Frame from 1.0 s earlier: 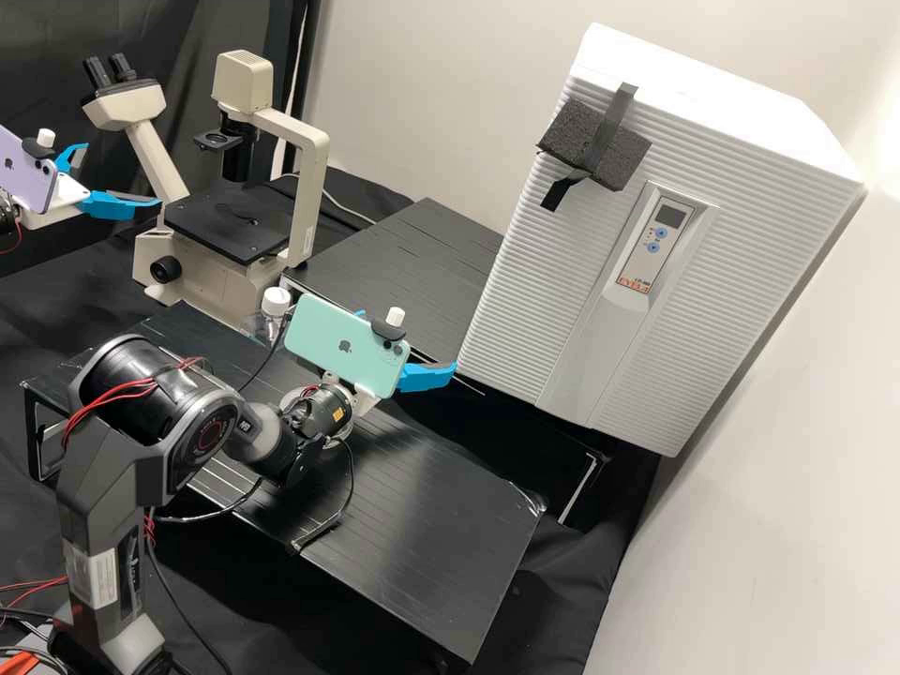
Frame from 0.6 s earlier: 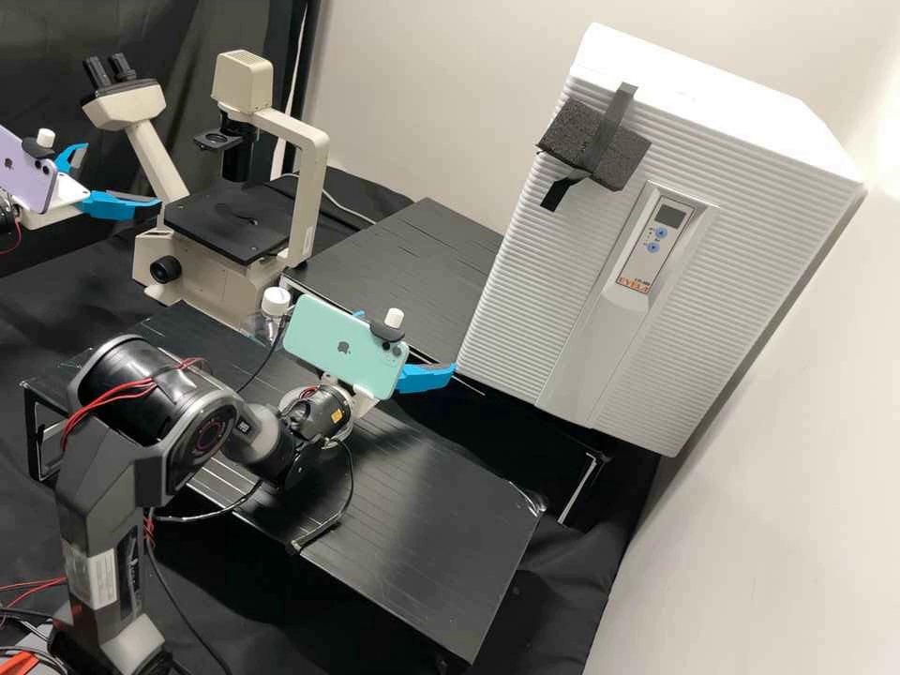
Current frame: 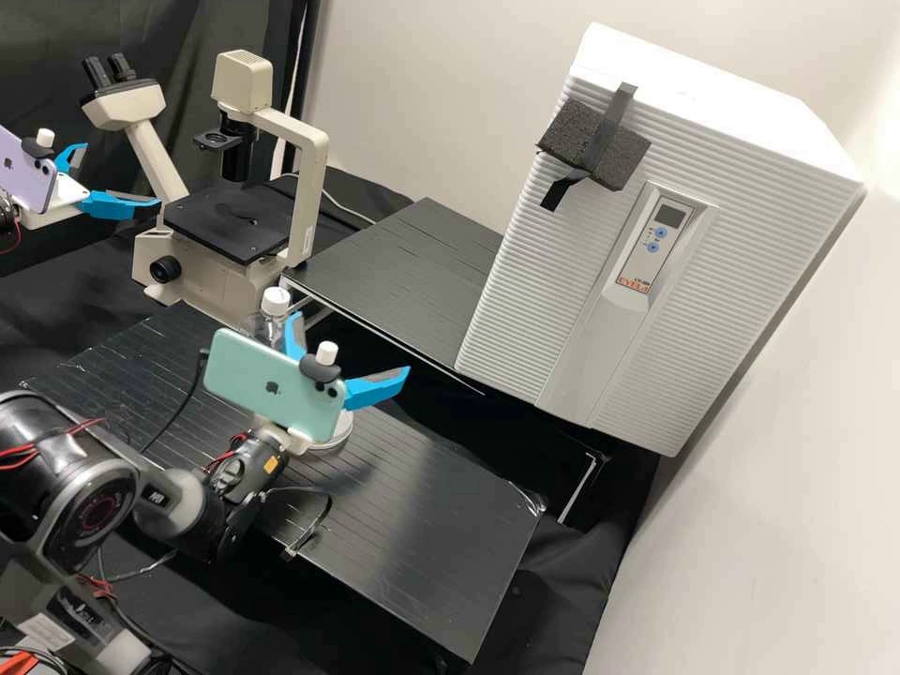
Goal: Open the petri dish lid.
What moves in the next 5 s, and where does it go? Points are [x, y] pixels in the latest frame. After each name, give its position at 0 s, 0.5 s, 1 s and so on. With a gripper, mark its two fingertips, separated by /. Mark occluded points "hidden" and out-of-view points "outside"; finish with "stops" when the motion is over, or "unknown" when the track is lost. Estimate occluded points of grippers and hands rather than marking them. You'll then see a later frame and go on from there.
robot's right gripper: [402, 376]/[299, 323] [379, 390]/[270, 339] [369, 406]/[258, 362] [364, 419]/[252, 379] [361, 422]/[250, 381] [366, 420]/[255, 377] [377, 426]/[269, 380] [379, 438]/[273, 390] [368, 425]/[282, 389] stops

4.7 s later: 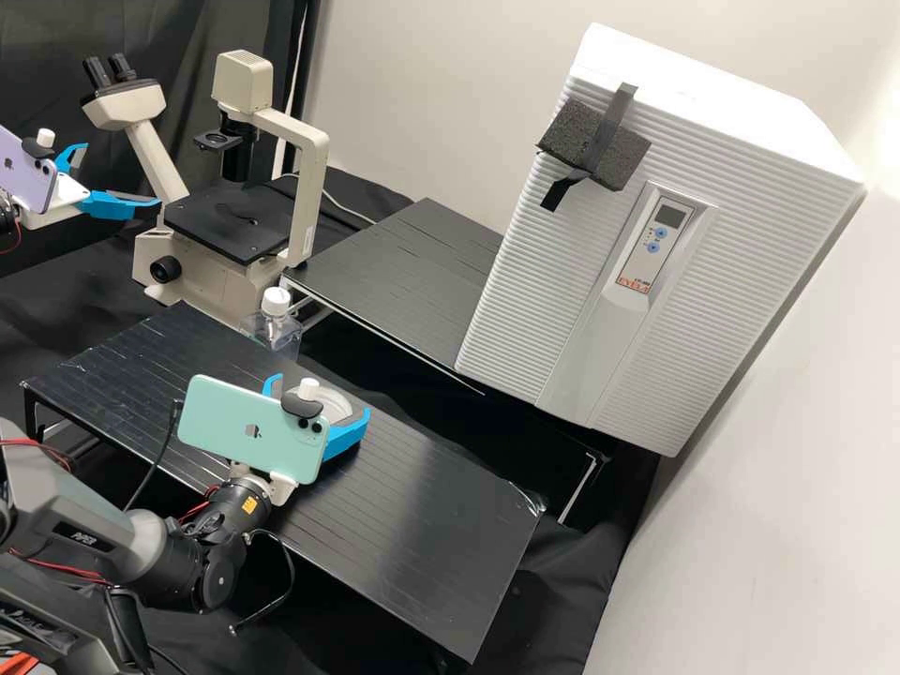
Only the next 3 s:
clear petri dish lid: [314, 416] [337, 420] [361, 424] [385, 427] [406, 467] [400, 479] [399, 481]
robot's right gripper: [365, 421]/[279, 386] [366, 421]/[280, 385] [373, 420]/[286, 383] [426, 451]/[349, 391] [448, 500]/[382, 430] [449, 514]/[363, 433] [452, 505]/[366, 418]

